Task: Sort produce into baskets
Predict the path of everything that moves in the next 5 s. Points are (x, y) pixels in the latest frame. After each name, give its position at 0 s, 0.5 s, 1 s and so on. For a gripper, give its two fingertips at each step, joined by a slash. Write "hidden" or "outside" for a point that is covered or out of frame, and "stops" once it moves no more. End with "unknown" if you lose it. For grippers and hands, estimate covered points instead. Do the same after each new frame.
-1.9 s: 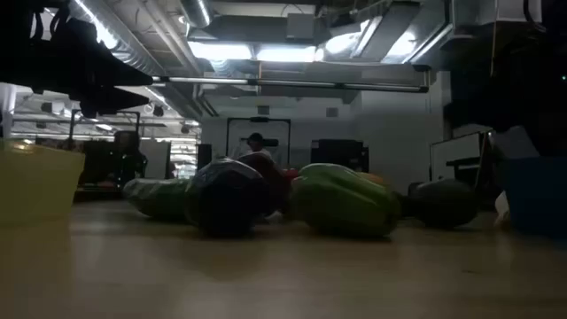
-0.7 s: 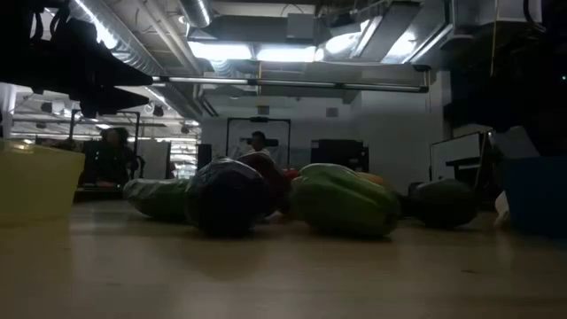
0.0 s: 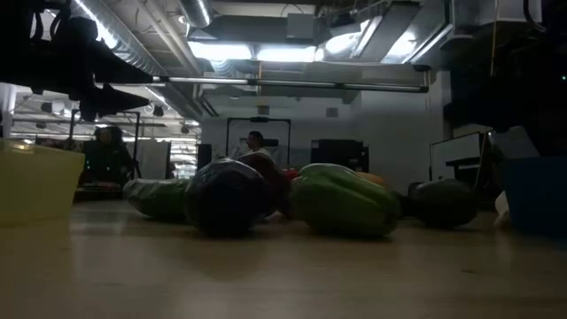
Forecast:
long dark vegetable: hidden hidden hidden hidden hidden hidden hidden hidden (188, 138) (104, 72) (22, 78)
robot's left gripper: (149, 101)/(152, 79) (152, 76)/(153, 46) (177, 65)/(185, 40) (213, 76)/(229, 60) (235, 137)/(251, 130) (223, 182)/(236, 181) (210, 202)/(220, 204) (218, 194)/(223, 195) (185, 147)/(191, 144) (111, 86)/(122, 78) outside

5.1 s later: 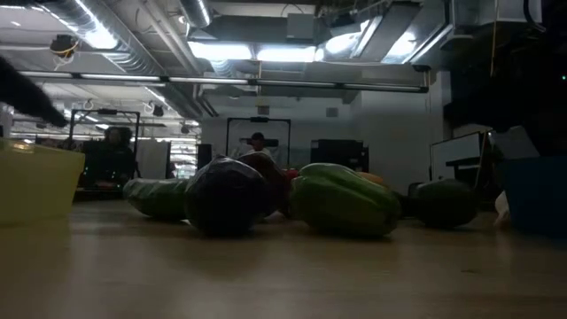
long dark vegetable: (7, 83) (5, 113) (4, 132) (2, 136) hidden hidden hidden hidden hidden hidden hidden
robot's left gripper: outside outside outside outside outside outside outside (64, 90)/(74, 81) (193, 98)/(201, 88) (213, 105)/(219, 100) (213, 105)/(219, 100)
robot's right gripper: (447, 110)/(446, 116) (447, 110)/(446, 116) (447, 110)/(446, 116) (447, 110)/(446, 116) (444, 98)/(444, 106) (444, 85)/(443, 107) (443, 48)/(439, 82) (406, 45)/(413, 72) (370, 105)/(376, 118) (354, 153)/(354, 156) (358, 160)/(360, 164)

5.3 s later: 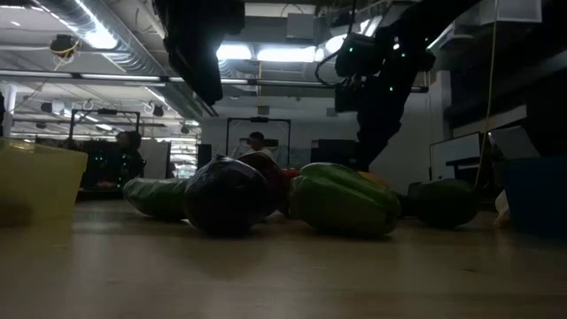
orange-red tomato: hidden hidden hidden (380, 158) (419, 134) (509, 102) hidden hidden hidden hidden hidden
robot's left gripper: (214, 105)/(220, 100) (214, 105)/(220, 100) (214, 105)/(220, 99) (214, 105)/(220, 99) (216, 104)/(219, 100) (223, 101)/(227, 96) (239, 94)/(246, 86) (239, 94)/(246, 86) (238, 94)/(244, 86) (238, 94)/(242, 87) (234, 92)/(222, 86)
robot's right gripper: (358, 163)/(359, 168) (354, 184)/(356, 186) (355, 185)/(356, 186) (369, 160)/(369, 164) (410, 108)/(400, 122) (555, 61)/(506, 84) outside outside outside outside outside

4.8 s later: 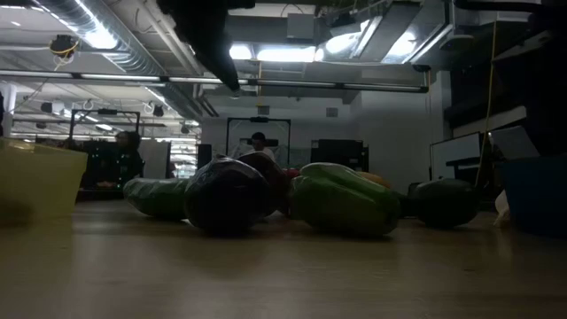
green cucumber: (173, 199) (173, 199) (173, 199) (165, 199) (156, 180) (101, 111) (45, 52) (3, 75) (0, 92) stops
robot's left gripper: (238, 89)/(235, 80) (221, 121)/(201, 119) (201, 176)/(171, 180) (196, 202)/(164, 211) (189, 188)/(169, 192) (184, 85)/(182, 74) (70, 66)/(76, 50) outside outside outside outside
robot's right gripper: outside outside outside/(550, 90) (521, 18)/(473, 37) (451, 41)/(425, 50) (383, 46)/(372, 53) (367, 81)/(353, 85) (355, 101)/(341, 102) (327, 112)/(318, 112) stops

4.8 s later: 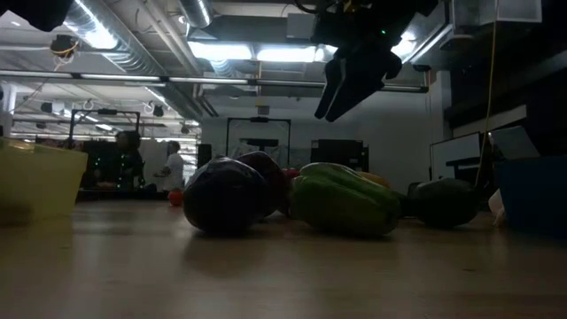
round red fruit: (292, 191) (292, 191) (292, 191) (292, 191) (292, 191) (292, 191) (292, 189) (291, 189) (294, 190) (308, 179) (334, 133)
robot's left gripper: outside outside outside outside outside outside outside outside/(4, 114) outside/(12, 114) (23, 124)/(40, 113) (113, 128)/(128, 118)
robot's right gripper: (327, 113)/(318, 112) (327, 113)/(318, 112) (327, 113)/(318, 112) (327, 113)/(318, 112) (324, 107)/(312, 108) (308, 114)/(291, 111) (304, 172)/(289, 163) (298, 171)/(282, 169) (298, 187)/(282, 184) (306, 181)/(292, 179) (335, 117)/(317, 128)

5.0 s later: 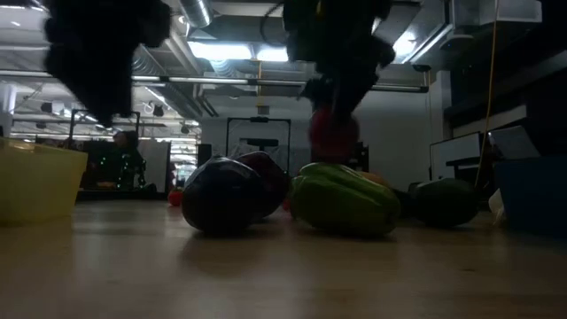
round red fruit: (334, 133) (408, 69) hidden hidden hidden hidden hidden hidden hidden hidden hidden
robot's left gripper: (113, 128)/(128, 118) (209, 127)/(217, 120) (229, 128)/(230, 126) (240, 123)/(241, 121) (243, 124)/(247, 123) (243, 125)/(247, 123) (236, 132)/(245, 131) (234, 134)/(244, 133) (237, 135)/(246, 131) (237, 135)/(246, 131) (242, 130)/(247, 126)
robot's right gripper: (335, 117)/(317, 128) (420, 40)/(389, 78) (564, 7)/(505, 55) outside outside outside outside outside outside/(540, 62) (475, 52)/(460, 77) (431, 68)/(432, 87)

